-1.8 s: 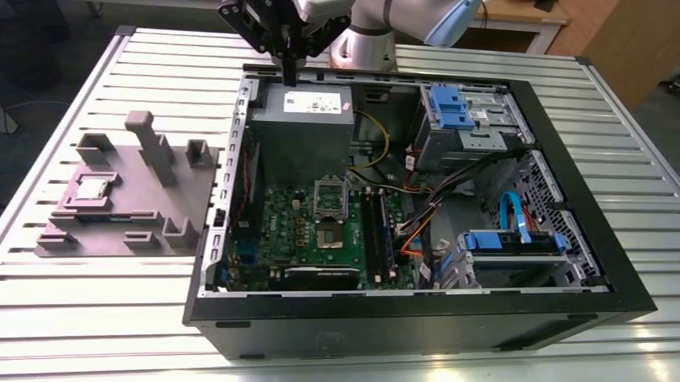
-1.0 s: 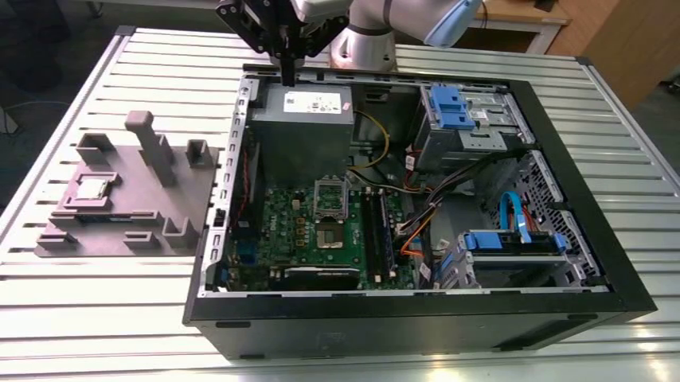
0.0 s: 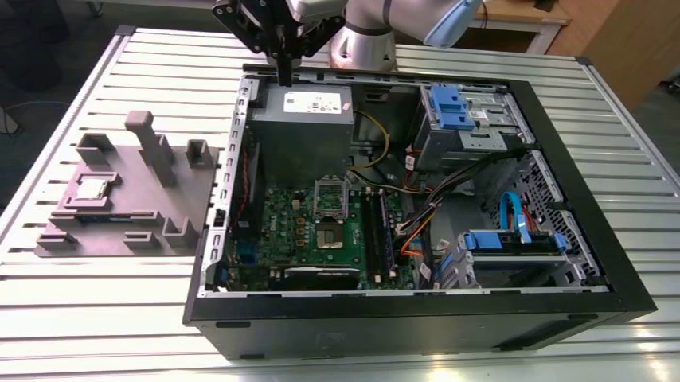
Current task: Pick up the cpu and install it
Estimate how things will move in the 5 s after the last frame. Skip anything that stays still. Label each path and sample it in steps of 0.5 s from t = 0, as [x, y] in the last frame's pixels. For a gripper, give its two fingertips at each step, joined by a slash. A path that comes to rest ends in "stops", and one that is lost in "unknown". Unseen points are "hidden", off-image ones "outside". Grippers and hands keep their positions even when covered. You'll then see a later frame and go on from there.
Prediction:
gripper: [287, 85]/[287, 85] [287, 85]/[286, 85] [286, 85]/[285, 85] [284, 85]/[284, 85] [283, 85]/[282, 85] [279, 85]/[279, 85] [277, 85]/[277, 85] [275, 85]/[274, 85] [273, 85]/[272, 85] stops

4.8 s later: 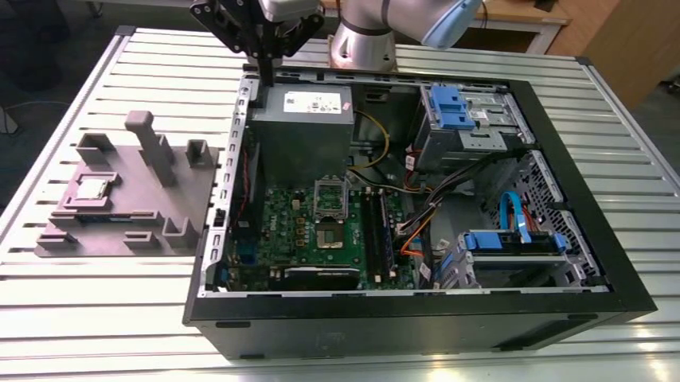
gripper: [270, 85]/[269, 85] [268, 85]/[267, 85] [265, 85]/[265, 85] [263, 85]/[262, 85] [260, 85]/[259, 85] [258, 85]/[257, 85] [255, 85]/[255, 84] [253, 84]/[253, 84] stops

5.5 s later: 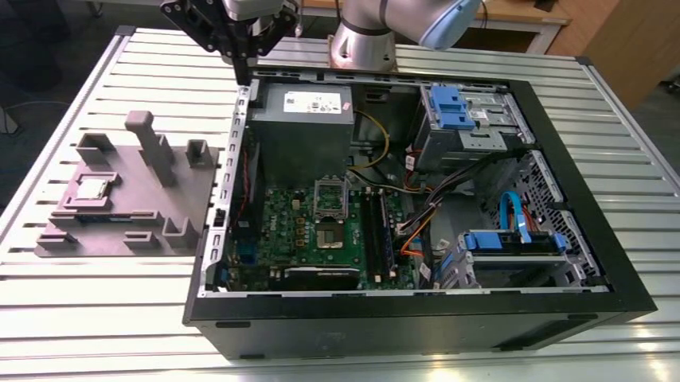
gripper: [247, 85]/[246, 84] [245, 84]/[245, 84] [244, 84]/[243, 84] [242, 84]/[242, 84] [241, 85]/[241, 84] [240, 85]/[240, 85] [237, 85]/[237, 85] [236, 85]/[235, 85] [233, 85]/[232, 85] [230, 85]/[229, 85] [227, 85]/[227, 85]

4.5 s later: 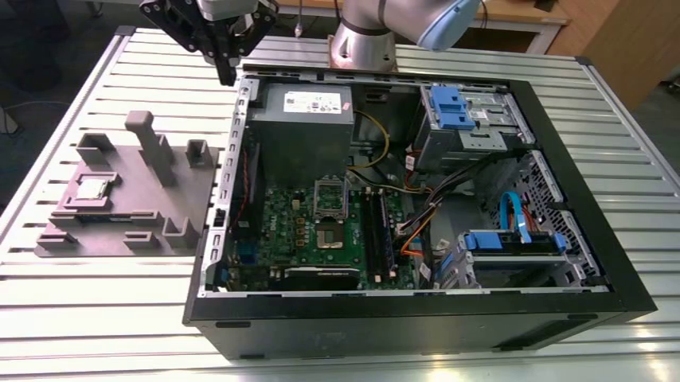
gripper: [230, 85]/[229, 85] [227, 85]/[227, 85] [225, 85]/[224, 85] [222, 85]/[222, 85] [220, 85]/[219, 85] [217, 85]/[217, 85] [215, 85]/[214, 85] [213, 85]/[212, 85] [210, 85]/[210, 85] stops

